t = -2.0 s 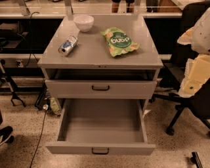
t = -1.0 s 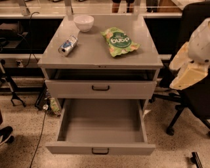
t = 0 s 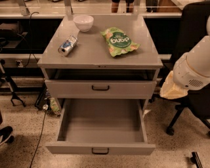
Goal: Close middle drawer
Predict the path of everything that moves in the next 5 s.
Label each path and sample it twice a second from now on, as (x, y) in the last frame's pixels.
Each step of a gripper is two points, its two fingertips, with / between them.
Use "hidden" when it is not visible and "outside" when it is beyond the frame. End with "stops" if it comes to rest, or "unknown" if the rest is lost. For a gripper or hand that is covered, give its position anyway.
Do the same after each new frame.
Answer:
robot gripper with yellow fingers: (161, 92)/(161, 96) (159, 99)/(160, 102) (153, 109)/(153, 112) (150, 111)/(151, 114) (150, 119)/(151, 122) (150, 129)/(151, 132) (149, 136)/(149, 139) (148, 137)/(149, 140) (146, 141)/(146, 145) (142, 147)/(143, 150) (141, 149)/(141, 153)

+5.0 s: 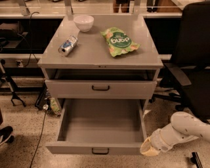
grey drawer with black handle: (101, 126) (101, 125) (101, 121) (101, 118) (101, 117) (101, 114) (102, 108) (102, 107) (102, 105) (102, 103) (102, 103)
robot gripper with yellow fingers: (141, 149)/(141, 153) (138, 150)/(139, 153) (135, 150)/(136, 153) (133, 149)/(134, 152) (132, 145)/(133, 148) (129, 138)/(130, 141) (127, 131)/(127, 134) (124, 127)/(124, 129) (122, 121)/(122, 123) (121, 118)/(122, 123) (121, 115)/(123, 128)

